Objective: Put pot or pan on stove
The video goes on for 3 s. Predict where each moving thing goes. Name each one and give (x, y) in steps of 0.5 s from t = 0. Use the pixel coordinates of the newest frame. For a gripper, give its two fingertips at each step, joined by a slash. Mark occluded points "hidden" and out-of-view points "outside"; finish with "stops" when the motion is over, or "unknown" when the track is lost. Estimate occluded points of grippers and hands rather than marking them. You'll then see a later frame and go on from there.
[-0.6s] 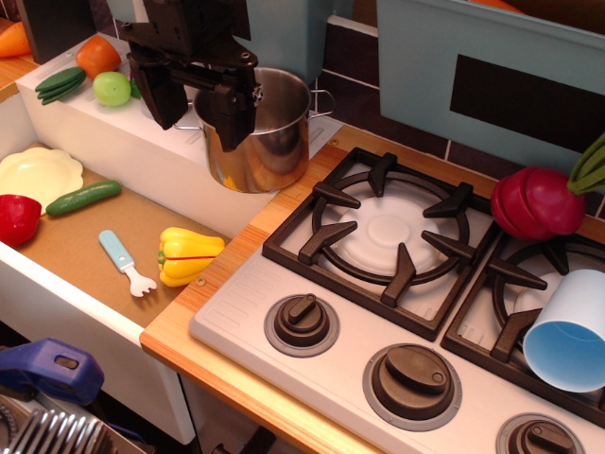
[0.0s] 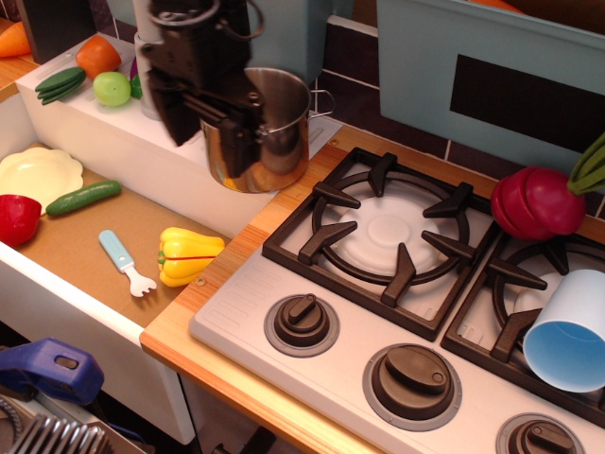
stainless steel pot: (253, 130) (253, 130) (253, 130) (253, 130) (259, 126) (263, 111) (279, 122)
black robot gripper: (180, 145)/(234, 176) (220, 126)/(267, 162) (245, 124)/(286, 164) (248, 146)/(281, 181) (278, 157)/(288, 168) (309, 147)/(317, 153) (344, 166)/(353, 171)

